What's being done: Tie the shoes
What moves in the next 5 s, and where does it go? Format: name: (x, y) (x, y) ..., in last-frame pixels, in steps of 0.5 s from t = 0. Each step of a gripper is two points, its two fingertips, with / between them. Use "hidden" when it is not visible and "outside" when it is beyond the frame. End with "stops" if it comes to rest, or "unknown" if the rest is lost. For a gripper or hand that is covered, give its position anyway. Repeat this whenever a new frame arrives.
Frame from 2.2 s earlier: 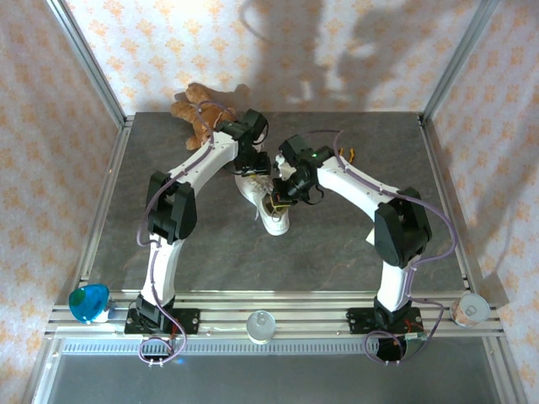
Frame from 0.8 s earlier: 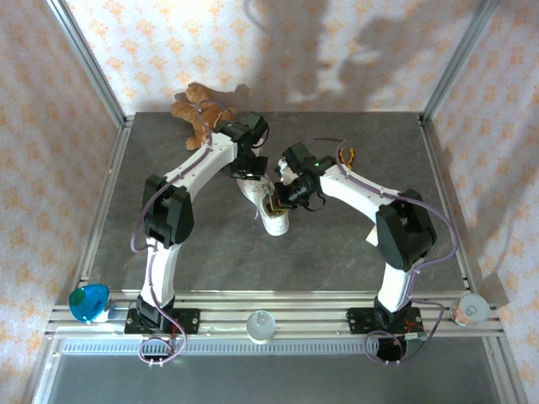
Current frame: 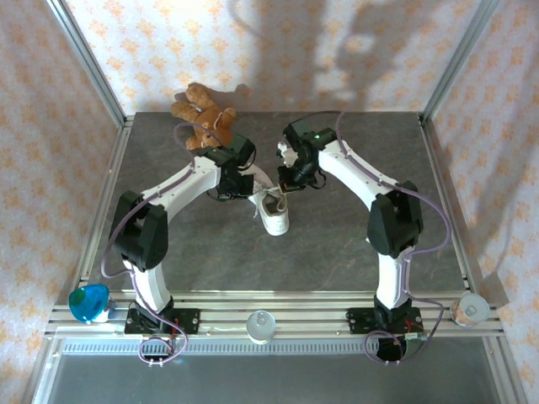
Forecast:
robot's left gripper: (242, 196)/(242, 196) (233, 190)/(245, 187) (241, 187)/(251, 184) (243, 199)/(252, 194) (253, 192)/(255, 189) (244, 176)/(244, 176) (245, 200)/(252, 193) (254, 197)/(256, 193) (238, 183)/(238, 183) (224, 194)/(224, 194) (222, 199)/(222, 199)
robot's right gripper: (284, 192)/(285, 192) (287, 193)/(287, 193) (287, 193)/(287, 193) (287, 193)/(287, 193) (284, 193)/(284, 193) (286, 193)/(286, 193) (286, 193)/(286, 193) (285, 193)/(285, 193) (290, 183)/(290, 183) (290, 178)/(290, 178) (290, 185)/(290, 185)

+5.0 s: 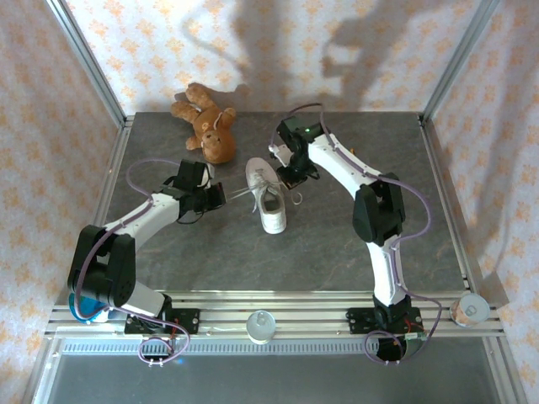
robot's left gripper: (222, 199)/(222, 199) (212, 204)/(224, 201) (203, 194)/(218, 190) (218, 180)/(232, 177) (227, 174)/(240, 176) (243, 167)/(249, 181) (255, 173)/(257, 188) (255, 187)/(255, 187) (251, 184)/(251, 184) (255, 195)/(255, 195) (255, 191)/(255, 191)
robot's right gripper: (290, 186)/(290, 185) (296, 183)/(309, 177) (297, 202)/(308, 201) (288, 204)/(297, 203) (293, 193)/(304, 192) (296, 201)/(308, 198) (288, 201)/(298, 195) (297, 196)/(297, 196) (296, 195)/(304, 191) (278, 225)/(285, 222) (286, 203)/(298, 199)

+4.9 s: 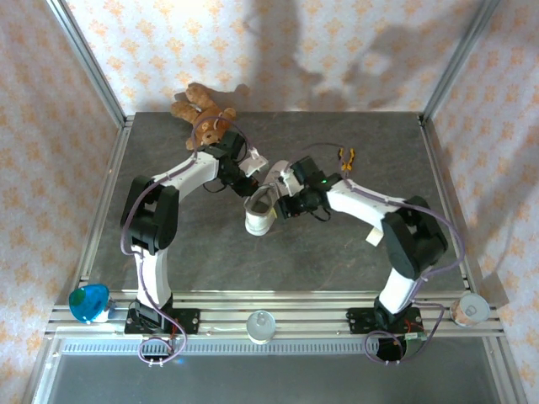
robot's left gripper: (255, 191)/(255, 191) (255, 192)/(255, 192) (255, 190)/(255, 190) (251, 185)/(251, 185) (250, 183)/(250, 183) (240, 178)/(246, 184) (224, 163)/(232, 169) (182, 169)/(203, 174) (162, 194)/(192, 193) (165, 190)/(194, 189) (164, 188)/(193, 187)
robot's right gripper: (278, 212)/(289, 208) (290, 207)/(302, 201) (278, 194)/(291, 189) (285, 190)/(286, 190) (291, 191)/(291, 191) (288, 196)/(300, 190) (303, 182)/(318, 179) (333, 177)/(362, 178) (363, 181)/(394, 187) (366, 173)/(396, 179) (361, 190)/(389, 195)

